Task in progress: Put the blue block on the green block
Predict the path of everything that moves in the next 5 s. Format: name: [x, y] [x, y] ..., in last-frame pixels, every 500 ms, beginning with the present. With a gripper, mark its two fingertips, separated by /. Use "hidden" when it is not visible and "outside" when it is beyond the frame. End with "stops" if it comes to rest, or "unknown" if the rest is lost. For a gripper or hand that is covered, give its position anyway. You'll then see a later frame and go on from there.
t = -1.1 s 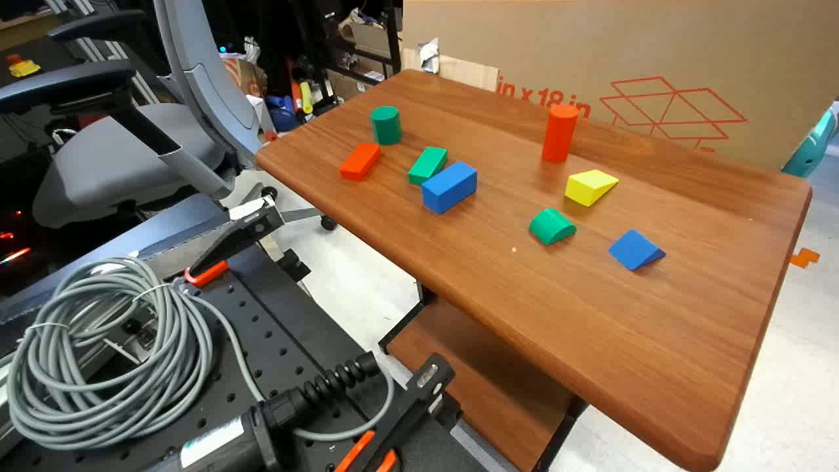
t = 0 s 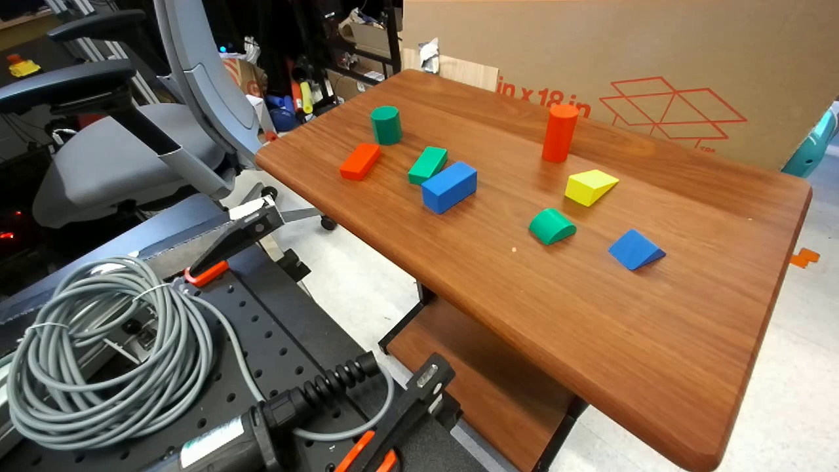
blue rectangular block: [450, 187] [450, 187] [450, 187] [450, 187] [450, 187] [450, 187] [450, 187] [450, 187] [450, 188] [454, 191] [467, 187]
gripper: outside outside outside outside outside [473, 82]/[439, 61] [487, 162]/[442, 137] [475, 175]/[430, 152] [483, 182]/[435, 160] [477, 195]/[445, 180] [482, 195]/[463, 187]

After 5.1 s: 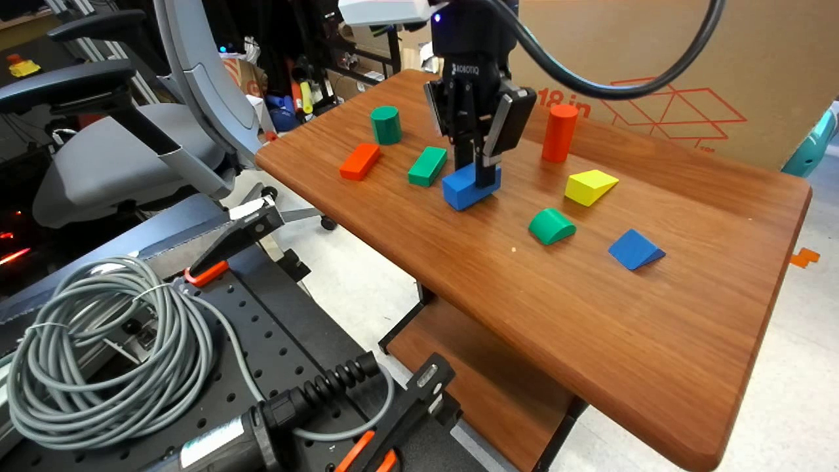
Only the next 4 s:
blue rectangular block: [471, 185] [431, 133] [392, 80] [372, 84] [378, 88] [381, 99] stops
gripper: [484, 184]/[465, 176] [443, 85]/[426, 81] [402, 70]/[387, 67] [382, 82]/[369, 79] [389, 86]/[377, 85] [393, 97]/[381, 95] [390, 101]/[379, 99] [394, 89]/[366, 87] outside

